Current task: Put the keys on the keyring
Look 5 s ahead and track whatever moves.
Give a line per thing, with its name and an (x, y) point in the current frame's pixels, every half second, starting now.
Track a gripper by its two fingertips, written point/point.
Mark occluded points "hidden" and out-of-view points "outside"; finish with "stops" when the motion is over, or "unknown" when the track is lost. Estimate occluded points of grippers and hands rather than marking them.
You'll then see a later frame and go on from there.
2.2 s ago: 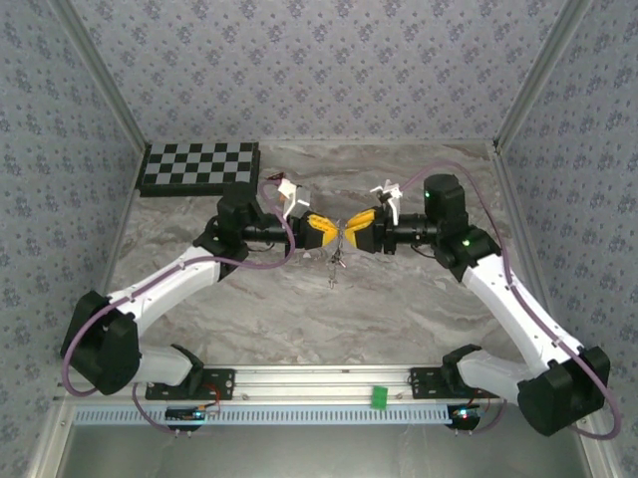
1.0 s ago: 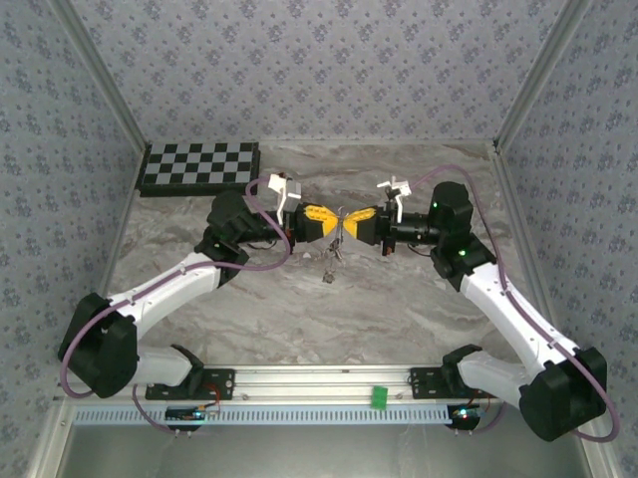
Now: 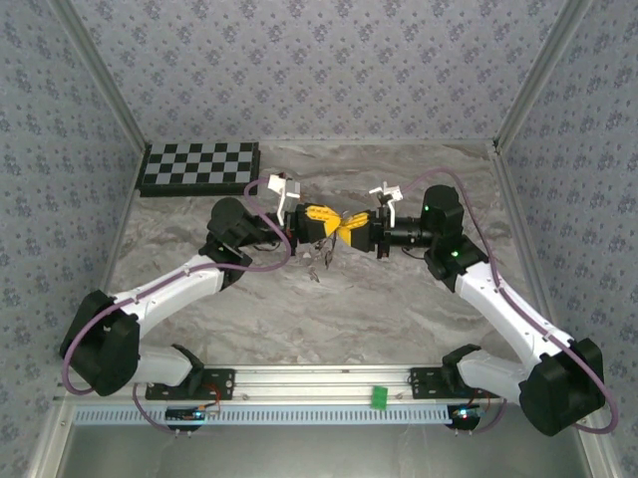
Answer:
metal keyring with tagged keys: (328, 245) (335, 244) (335, 242) (334, 243) (333, 242) (332, 241) (330, 245) (327, 251) (325, 258) stops
robot's left gripper: (339, 217)/(340, 218) (340, 216)/(340, 216) (340, 214)/(340, 215) (340, 214)/(340, 215) (340, 214)/(340, 214) (337, 211)/(338, 216) (319, 215)/(321, 221) (319, 233)/(321, 240) (323, 236)/(324, 243) (325, 240)/(326, 243) (326, 243)/(326, 243)
robot's right gripper: (338, 231)/(339, 229) (348, 235)/(350, 229) (353, 226)/(355, 219) (344, 225)/(346, 220) (342, 223)/(342, 221) (341, 220)/(341, 220) (335, 227)/(335, 227) (329, 239)/(329, 239) (330, 244)/(330, 244) stops

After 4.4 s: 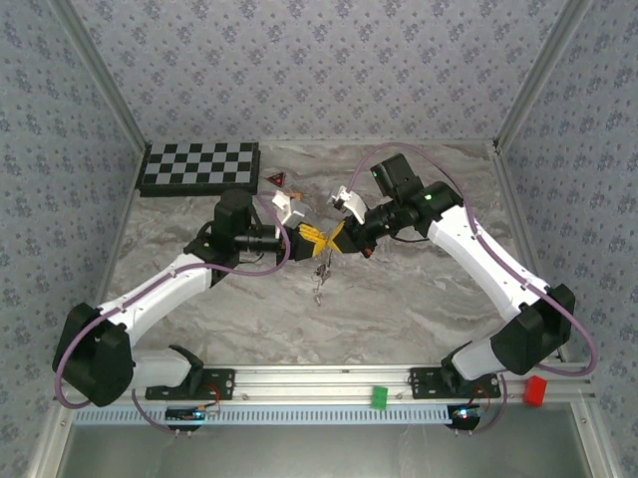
metal keyring with tagged keys: (324, 264) (325, 261) (325, 255) (327, 250) (326, 249) stops
robot's left gripper: (325, 240)/(326, 243) (326, 242)/(326, 243) (325, 238)/(325, 239) (322, 221)/(322, 222) stops
robot's right gripper: (330, 245)/(330, 245) (330, 246)/(330, 246) (339, 240)/(343, 234) (343, 229)/(345, 223) (333, 225)/(335, 220) (333, 228)/(334, 224) (336, 228)/(337, 222) (332, 229)/(333, 223) (331, 228)/(331, 228) stops

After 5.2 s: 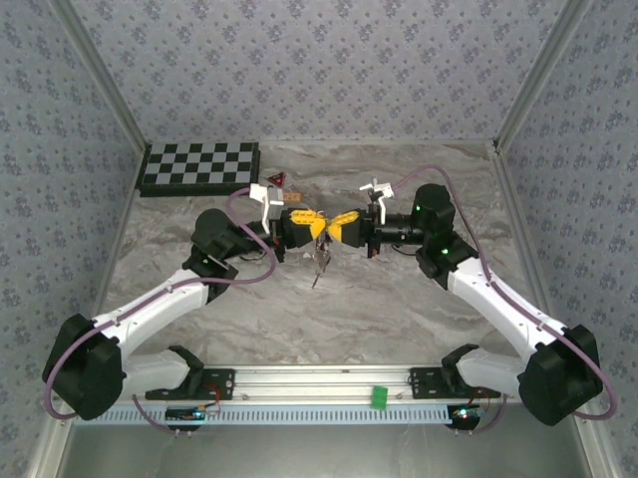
metal keyring with tagged keys: (321, 249) (332, 255) (332, 255) (330, 255) (334, 255) (331, 259) (329, 268) stops
robot's left gripper: (324, 219)/(325, 220) (329, 225)/(329, 225) (329, 225)/(329, 225) (329, 225)/(329, 225) (323, 216)/(326, 229) (313, 222)/(317, 232) (318, 238)/(321, 246) (316, 234)/(319, 242) (321, 237)/(323, 244) (323, 239)/(325, 244) (324, 241)/(325, 246)
robot's right gripper: (328, 228)/(328, 228) (343, 227)/(346, 221) (338, 227)/(341, 221) (332, 231)/(333, 228) (334, 230)/(334, 230) (333, 234)/(333, 234) (328, 244)/(328, 244) stops

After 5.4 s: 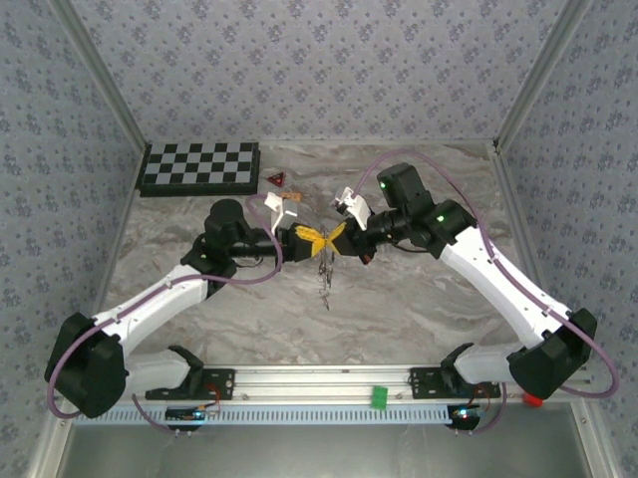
robot's right gripper: (327, 244)/(327, 244) (326, 246)/(327, 244) (340, 242)/(344, 234) (335, 239)/(338, 232) (332, 243)/(335, 236) (331, 243)/(331, 243) (328, 246)/(331, 239) (332, 252)/(337, 241) (328, 248)/(330, 240) (324, 253)/(324, 246) (330, 254)/(330, 250)

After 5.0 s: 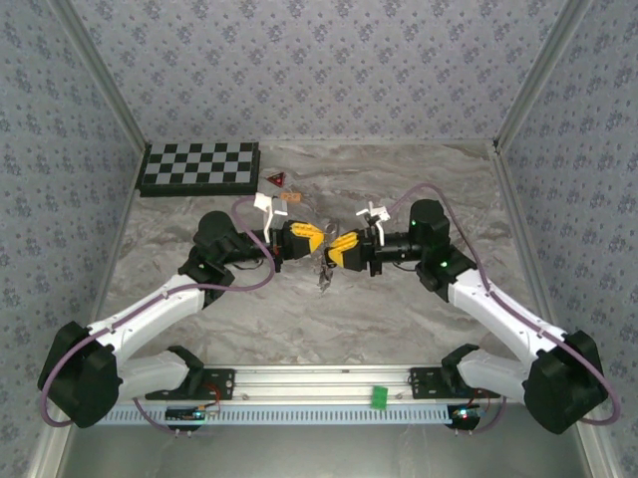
metal keyring with tagged keys: (327, 256) (323, 255) (325, 258) (327, 260) (329, 262) (330, 265) (331, 268) (332, 265) (335, 249) (325, 221) (319, 213)
robot's left gripper: (323, 233)/(323, 234) (323, 234)/(323, 234) (323, 236)/(323, 236) (324, 239)/(324, 239) (326, 241)/(326, 241) (326, 243)/(326, 243) (328, 246)/(328, 247) (328, 241)/(330, 251) (301, 215)/(316, 239) (280, 211)/(302, 234) (278, 211)/(300, 234)
robot's right gripper: (330, 254)/(330, 250) (331, 251)/(331, 251) (334, 247)/(334, 247) (338, 243)/(338, 243) (338, 241)/(338, 241) (341, 243)/(341, 243) (339, 241)/(339, 241) (342, 239)/(342, 239) (341, 229)/(341, 229) (326, 194)/(326, 194) (325, 196)/(325, 196)

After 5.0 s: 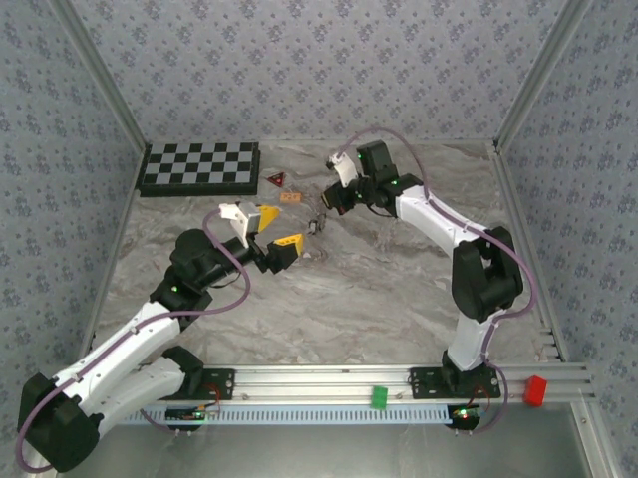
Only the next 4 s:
metal keyring with tagged keys: (319, 213) (325, 224) (334, 236) (345, 249) (356, 261) stops
robot's left gripper: (278, 211)/(300, 234) (279, 212)/(301, 234) (279, 212)/(301, 234) (280, 213)/(302, 235) (279, 212)/(303, 234) (254, 213)/(287, 219) (178, 224)/(214, 213) (156, 241)/(189, 230) (176, 233)/(210, 227)
robot's right gripper: (325, 195)/(325, 195) (338, 215)/(338, 215) (356, 240)/(356, 240) (367, 261)/(367, 261) (369, 280)/(379, 279) (387, 250)/(408, 250) (430, 223)/(467, 230) (429, 230)/(464, 233) (432, 224)/(467, 228)

